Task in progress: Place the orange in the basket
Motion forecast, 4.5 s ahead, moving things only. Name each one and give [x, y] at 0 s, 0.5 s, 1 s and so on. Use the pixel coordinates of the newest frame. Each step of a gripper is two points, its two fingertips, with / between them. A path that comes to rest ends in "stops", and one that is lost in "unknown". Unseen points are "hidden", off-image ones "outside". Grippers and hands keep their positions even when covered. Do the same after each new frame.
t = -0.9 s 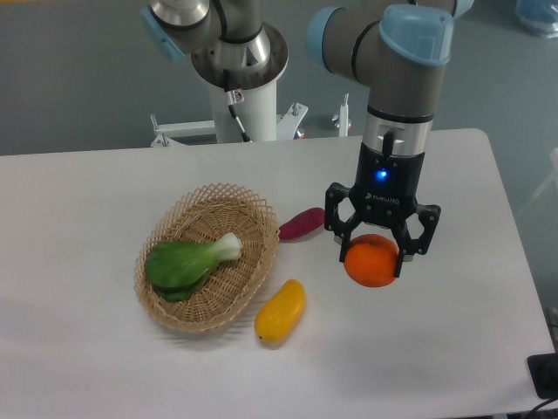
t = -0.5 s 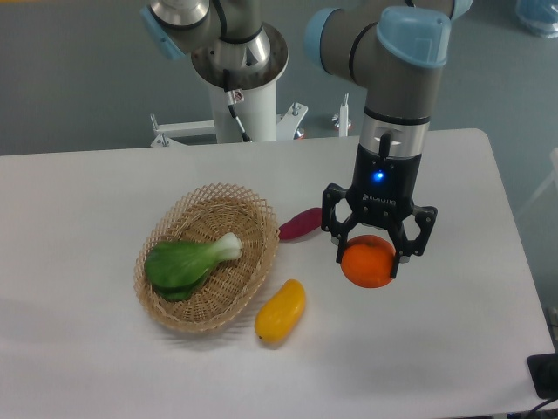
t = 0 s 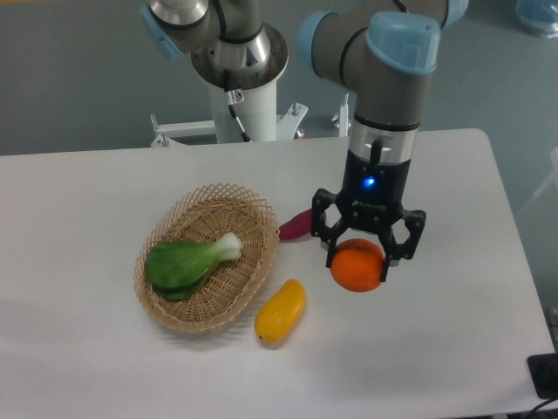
orange: [357, 265] [281, 264] [222, 257] [198, 252] [192, 270] [190, 282] [197, 295] [202, 300] stops
gripper: [378, 278]/[335, 266] [314, 284]/[274, 276] [231, 265]/[200, 252] [212, 260]/[188, 242] [207, 282]/[181, 266] [203, 295]/[177, 278] [205, 304]/[178, 287] [208, 305]/[171, 281] [214, 303]/[170, 283] [230, 298]/[178, 284]

